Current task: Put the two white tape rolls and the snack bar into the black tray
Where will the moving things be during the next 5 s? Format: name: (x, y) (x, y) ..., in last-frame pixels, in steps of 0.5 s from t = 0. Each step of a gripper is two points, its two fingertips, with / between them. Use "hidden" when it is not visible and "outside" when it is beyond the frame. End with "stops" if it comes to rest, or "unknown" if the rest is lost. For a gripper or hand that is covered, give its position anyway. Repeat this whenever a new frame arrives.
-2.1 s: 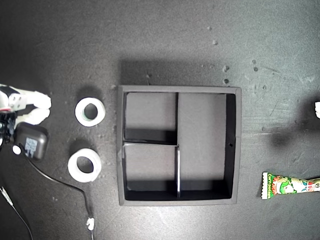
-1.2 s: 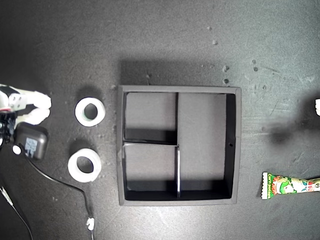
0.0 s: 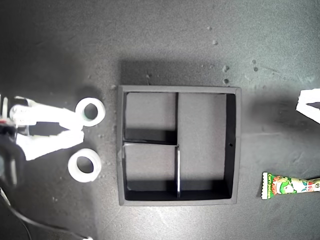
white tape roll: (90, 112) (90, 112) (90, 111) (92, 108) (94, 103) (94, 105) (95, 113) (112, 150) (133, 193) (149, 173) (151, 173)
green wrapped snack bar: (307, 185) (307, 185) (307, 185) (307, 185) (307, 185) (307, 184) (305, 182) (301, 171) (297, 157) (261, 146) (230, 136)
robot's left gripper: (85, 128)/(85, 128) (87, 140)/(89, 133) (83, 141)/(87, 133) (83, 132)/(88, 121) (87, 128)/(92, 118) (89, 113)/(91, 107) (92, 123)/(92, 121) (108, 151)/(108, 149) (128, 199)/(129, 198) (143, 182)/(144, 180) (144, 186)/(144, 184)
robot's right gripper: (292, 107)/(292, 107) outside (305, 185)/(299, 165) (306, 208)/(297, 190) (305, 205)/(295, 188) (306, 207)/(297, 185) (304, 188)/(302, 165) (307, 179)/(307, 177) (304, 155)/(303, 152) (254, 159)/(253, 158) (223, 148)/(221, 148)

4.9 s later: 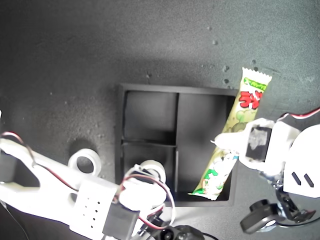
white tape roll: (152, 173) (149, 173) (145, 173) stops
white tape roll: (85, 165) (85, 165) (85, 165) hidden (84, 164) (83, 162) (94, 151) (112, 139) (124, 133) (137, 128) (144, 125)
green wrapped snack bar: (231, 136) (222, 134) (209, 137) (204, 139) stops
robot's left gripper: (145, 184)/(145, 183) (141, 185)/(142, 184) (133, 193)/(140, 183) (70, 155)/(72, 139) (79, 178)/(80, 167) (80, 181)/(82, 166) (72, 173)/(72, 171) (126, 142)/(127, 141) (136, 136)/(137, 134) (119, 131)/(125, 117) (62, 110)/(62, 109)
robot's right gripper: (226, 148)/(225, 147) (217, 145)/(216, 145) (206, 155)/(194, 150) (235, 152)/(206, 138) (312, 138)/(312, 136) outside outside (298, 146)/(298, 146) (295, 146)/(295, 146) (303, 139)/(302, 137) (315, 122)/(315, 118)

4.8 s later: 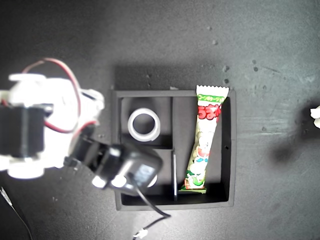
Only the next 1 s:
robot's left gripper: (86, 122)/(89, 112) (50, 106)/(50, 106) (56, 115)/(56, 114)

